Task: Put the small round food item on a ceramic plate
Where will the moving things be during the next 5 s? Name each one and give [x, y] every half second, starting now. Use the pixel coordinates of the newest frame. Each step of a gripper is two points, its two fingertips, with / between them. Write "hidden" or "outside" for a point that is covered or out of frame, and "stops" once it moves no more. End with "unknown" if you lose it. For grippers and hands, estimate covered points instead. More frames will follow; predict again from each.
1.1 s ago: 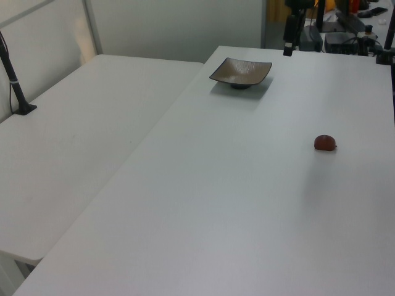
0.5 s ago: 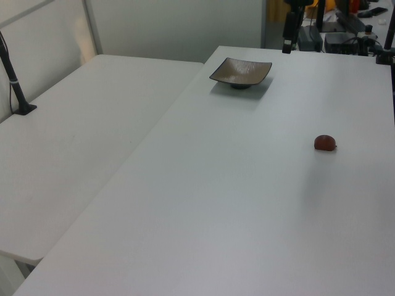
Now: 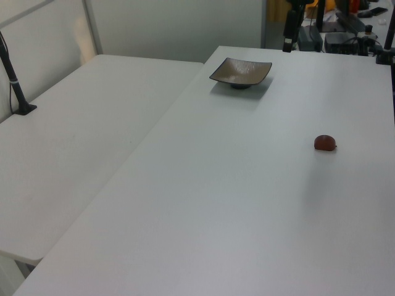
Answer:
small round reddish-brown food item: [325, 143] [325, 143] [325, 143] [325, 143] [325, 143] [325, 143] [325, 143] [325, 143] [324, 140] [315, 127] [299, 91]
gripper: [293, 43]/[287, 53] [306, 41]/[303, 51] [330, 56]/[328, 67] [343, 81]/[342, 94] [347, 106]/[348, 123] [336, 121]/[336, 138] [327, 130]/[327, 147] [327, 138]/[327, 151] [327, 142]/[326, 146] [318, 129]/[317, 134] [301, 93]/[300, 97]

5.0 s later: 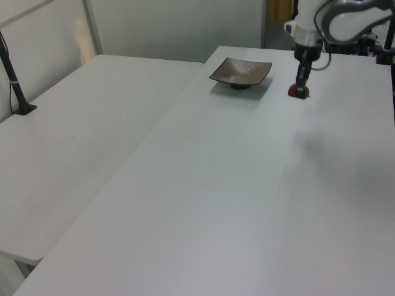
small round reddish-brown food item: [299, 91] [277, 67] [266, 54] [253, 55] [242, 65] [239, 72] [236, 76] stops
gripper: [301, 93]/[300, 97] [281, 68]/[279, 72] [270, 56]/[267, 58] [256, 57]/[254, 60] [243, 65]/[241, 69] [242, 73]/[240, 77] [244, 71]/[238, 80] [243, 59]/[235, 72] [263, 21]/[255, 33] [295, 9]/[285, 19] [319, 20]/[311, 31]

